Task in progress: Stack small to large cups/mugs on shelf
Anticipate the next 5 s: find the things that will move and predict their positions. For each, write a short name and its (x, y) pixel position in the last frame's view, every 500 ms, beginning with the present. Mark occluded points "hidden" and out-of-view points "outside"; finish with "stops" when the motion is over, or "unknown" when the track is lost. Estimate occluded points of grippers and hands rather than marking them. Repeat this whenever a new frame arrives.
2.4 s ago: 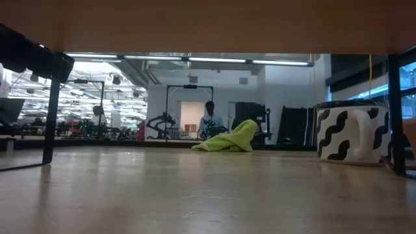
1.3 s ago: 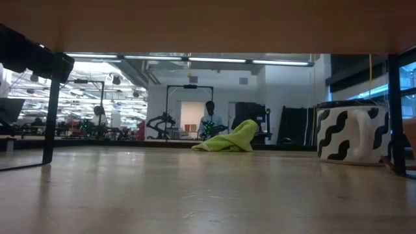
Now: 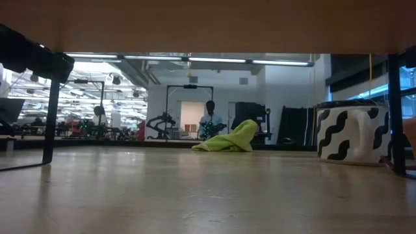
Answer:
terracotta cup: (408, 140) (408, 140) (408, 140) (408, 140) (409, 140) (409, 112) (408, 72) hidden hidden hidden hidden

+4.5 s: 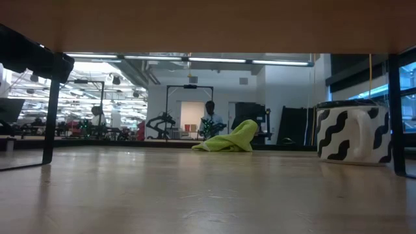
wooden shelf with black metal legs: (211, 31) (214, 31) (221, 31) (224, 31) stops

